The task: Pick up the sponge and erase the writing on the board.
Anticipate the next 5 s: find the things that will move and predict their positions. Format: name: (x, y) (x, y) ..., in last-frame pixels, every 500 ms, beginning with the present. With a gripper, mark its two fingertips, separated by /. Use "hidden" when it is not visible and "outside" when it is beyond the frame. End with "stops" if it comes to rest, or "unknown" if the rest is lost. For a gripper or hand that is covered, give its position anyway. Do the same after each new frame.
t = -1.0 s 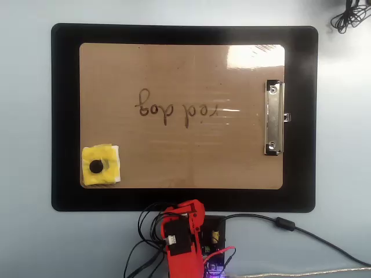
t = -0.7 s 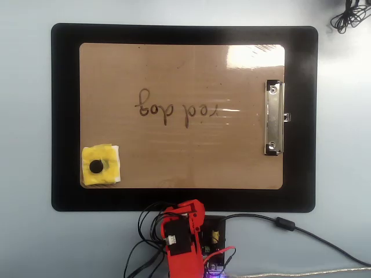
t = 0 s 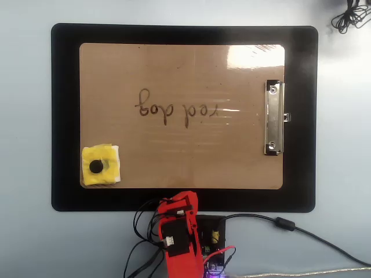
yellow sponge with black knob: (101, 165) (101, 165) (101, 165) (101, 165) (101, 165) (102, 165) (104, 164) (130, 142) (191, 92) (206, 87) (214, 91)
red robot gripper: (181, 197)/(188, 194) (110, 168)/(133, 153) (87, 165)/(111, 149) (81, 162)/(103, 146) (82, 165)/(100, 148) (86, 167)/(100, 151) (91, 164)/(100, 152) (121, 137)/(132, 130) (188, 77)/(196, 77) (205, 73)/(213, 73) (214, 77)/(222, 78)

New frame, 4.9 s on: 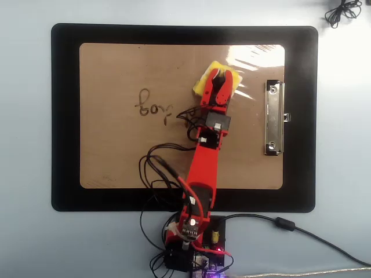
yellow sponge with black knob: (217, 84) (200, 121) (187, 139) (177, 132) (164, 125) (150, 113) (136, 101) (144, 112) (117, 137) (99, 161) (102, 171)
red robot gripper: (218, 69)/(226, 71) (200, 108)/(208, 108) (185, 126)/(193, 126) (173, 118)/(181, 117) (159, 111)/(167, 110) (143, 100)/(152, 99) (128, 89)/(137, 87) (136, 99)/(145, 98) (106, 126)/(115, 122) (84, 151)/(93, 146) (93, 158)/(105, 152)

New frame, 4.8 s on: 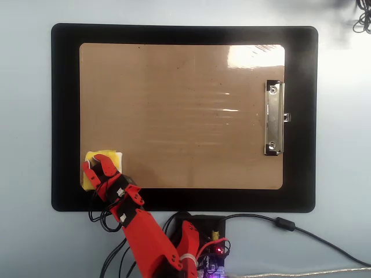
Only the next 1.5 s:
red robot gripper: (87, 162)/(95, 156) (102, 153)/(121, 146) (144, 168)/(162, 164) (194, 198)/(200, 198)

